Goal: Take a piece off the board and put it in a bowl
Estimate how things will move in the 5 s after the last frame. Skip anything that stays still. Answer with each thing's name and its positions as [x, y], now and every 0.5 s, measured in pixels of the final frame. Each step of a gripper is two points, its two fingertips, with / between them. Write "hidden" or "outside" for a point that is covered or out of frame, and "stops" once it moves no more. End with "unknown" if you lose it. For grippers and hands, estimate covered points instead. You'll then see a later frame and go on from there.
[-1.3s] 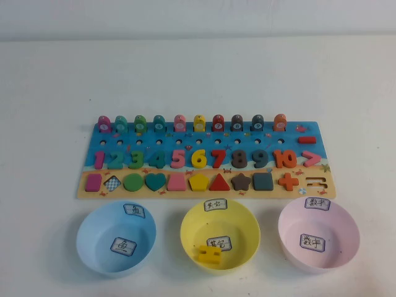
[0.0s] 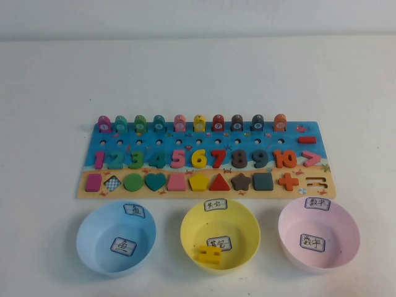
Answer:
dark blue square block: [263, 181] [263, 181] [263, 181] [263, 181] [263, 181] [263, 181] [263, 181] [264, 180] [265, 177] [260, 167] [232, 182]
robot's right gripper: outside outside [388, 132]/[388, 132] [290, 141]/[290, 141] [271, 168]/[271, 163] [269, 191]/[266, 174] [264, 190]/[262, 175] [263, 190]/[261, 175] [264, 187]/[263, 172] [266, 171]/[264, 155] [216, 195]/[212, 177]

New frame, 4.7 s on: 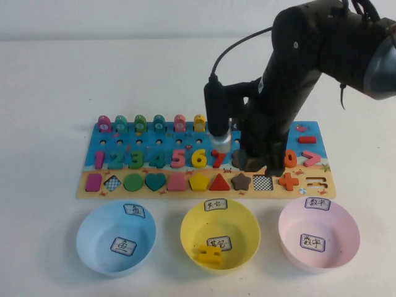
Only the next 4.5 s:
dark blue square block: [256, 161] [217, 196] [214, 208] [214, 232] [213, 230] stops
robot's right gripper: [251, 170]/[249, 152] [212, 203]/[207, 184] [211, 212]/[208, 194] [219, 238]/[217, 218] [218, 195]/[218, 190] [250, 231]/[250, 231] [339, 259]/[339, 259] outside outside outside

